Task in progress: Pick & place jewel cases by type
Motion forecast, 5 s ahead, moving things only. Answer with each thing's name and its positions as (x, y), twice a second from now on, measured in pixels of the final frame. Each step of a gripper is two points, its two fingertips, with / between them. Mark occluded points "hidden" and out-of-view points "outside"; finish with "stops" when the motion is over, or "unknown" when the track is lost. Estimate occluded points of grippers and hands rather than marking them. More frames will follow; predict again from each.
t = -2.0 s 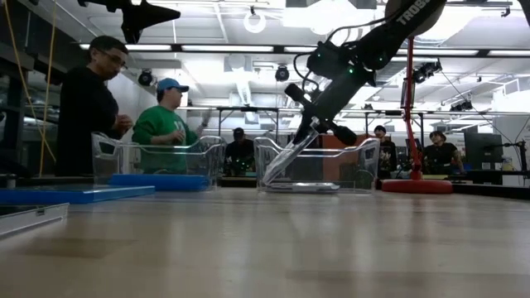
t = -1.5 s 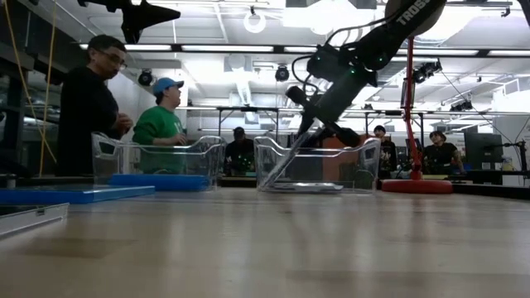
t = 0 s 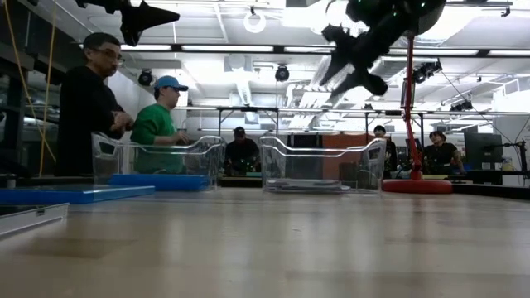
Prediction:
robot's left gripper: (177, 4)/outside (177, 4)/outside (177, 3)/outside (177, 4)/outside (176, 8)/outside (172, 3)/outside (125, 18)/outside (80, 86)/(87, 65) (66, 116)/(80, 103) (49, 146)/(68, 146) (51, 155)/(79, 156)
robot's right gripper: (321, 90)/(329, 98) (298, 49)/(304, 61) (285, 5)/(289, 22) outside outside outside outside outside outside outside outside

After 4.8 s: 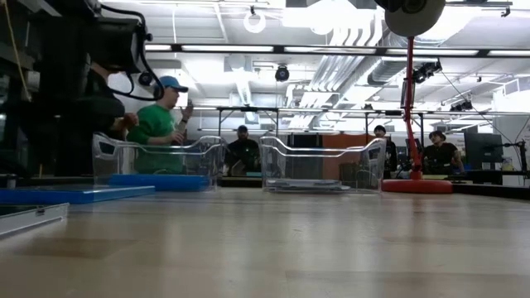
blue Blu-ray case: (159, 182) (159, 182) (159, 182) (159, 182) (154, 179) (150, 177) (148, 179) stops
blue Blu-ray case: (68, 194) (68, 194) (68, 194) (68, 194) (71, 194) (74, 195) (79, 195) (83, 196) (90, 197) (97, 198) (110, 199)
robot's left gripper: (47, 155)/(71, 156) (60, 156)/(89, 157) (59, 168)/(87, 169) (67, 169)/(93, 168) (54, 182)/(82, 179) (74, 178)/(98, 174) (73, 175)/(96, 171) (70, 175)/(93, 169) (82, 178)/(106, 170) (84, 186)/(109, 178) (100, 183)/(123, 173)
robot's right gripper: outside outside outside outside outside outside outside outside outside outside/(342, 16) (330, 13)/(339, 32)

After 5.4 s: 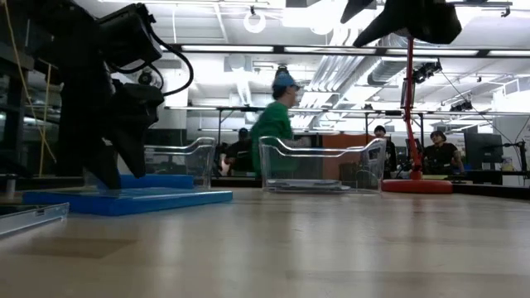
blue Blu-ray case: (128, 200) (128, 201) (128, 201) (135, 201) (166, 202) (189, 202) (199, 203) (203, 203) (206, 204) stops
robot's left gripper: (119, 178)/(141, 164) (114, 179)/(130, 165) (93, 181)/(105, 165) (71, 182)/(80, 162) (116, 190)/(131, 162) (131, 186)/(148, 159) (150, 169)/(166, 134) (173, 169)/(192, 143) (171, 179)/(189, 156) (165, 184)/(182, 164) (168, 183)/(182, 164)
robot's right gripper: (341, 26)/(353, 44) (351, 42)/(366, 61) (353, 41)/(369, 62) (352, 42)/(367, 62) (354, 45)/(369, 64) (352, 52)/(369, 71) (342, 70)/(361, 92) (342, 74)/(362, 94) (335, 91)/(356, 110) (291, 136)/(315, 156) (275, 143)/(298, 162)

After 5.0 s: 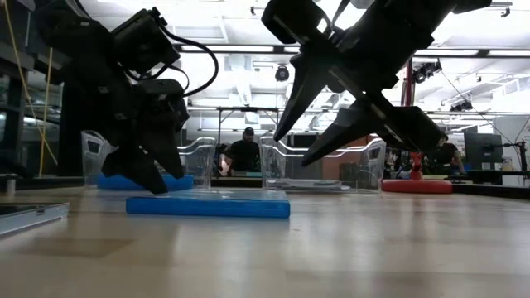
robot's left gripper: (168, 183)/(182, 164) (179, 176)/(190, 157) (183, 173)/(193, 153) (182, 173)/(192, 151) (170, 180)/(188, 156) (171, 183)/(193, 163) (184, 184)/(206, 162) (185, 192)/(208, 170) (184, 194)/(206, 172) (184, 194)/(206, 172) (188, 191)/(210, 169)
robot's right gripper: (275, 143)/(298, 162) (283, 152)/(307, 171) (281, 151)/(305, 170) (277, 148)/(303, 169) (262, 135)/(312, 177) (265, 140)/(316, 180) (267, 141)/(318, 180) (273, 147)/(325, 185) (256, 181)/(311, 221) (242, 174)/(294, 217) (213, 180)/(260, 228)

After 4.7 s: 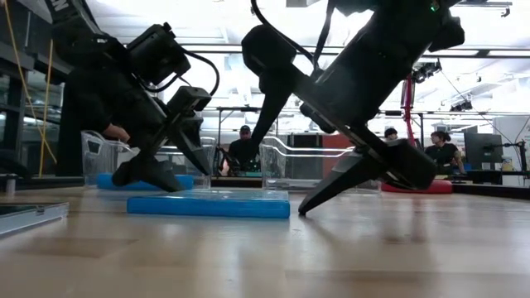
blue Blu-ray case: (208, 204) (194, 202) (185, 178) (181, 165) (178, 167) (173, 165) (168, 157) (170, 114) (190, 103) (189, 99) (188, 95)
jewel case with black tray: (18, 219) (18, 219) (18, 219) (18, 219) (18, 219) (17, 219) (14, 220) (5, 220) stops
robot's left gripper: (185, 193)/(207, 171) (189, 190)/(211, 167) (190, 189)/(211, 165) (194, 186)/(214, 161) (195, 185)/(216, 160) (198, 182)/(216, 157) (206, 166)/(214, 134) (226, 99)/(210, 54) (217, 43)/outside (216, 43)/outside (206, 27)/(201, 18)
robot's right gripper: (239, 173)/(290, 215) (204, 171)/(248, 220) (184, 134)/(218, 186) (179, 128)/(209, 179) (185, 146)/(204, 175) (189, 154)/(197, 167) (192, 151)/(196, 156) (221, 81)/(224, 87) (247, 74)/(250, 80) (247, 77)/(250, 83) (245, 71)/(248, 78)

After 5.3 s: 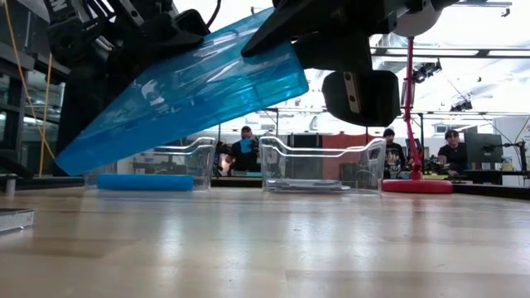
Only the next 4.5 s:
blue Blu-ray case: (185, 93) (185, 90) (203, 71) (219, 53) (229, 60) (230, 57) hidden hidden hidden hidden
robot's left gripper: (204, 23)/(202, 19) (206, 23)/(203, 19) (207, 21)/(204, 17) (211, 10)/(208, 6) (212, 8)/(209, 4) (212, 8)/(209, 4) outside outside outside outside
robot's right gripper: (244, 67)/(247, 73) (243, 63)/(246, 70) (244, 48)/(247, 55) (257, 6)/(261, 18) outside/(262, 43) outside/(274, 14) outside outside outside outside

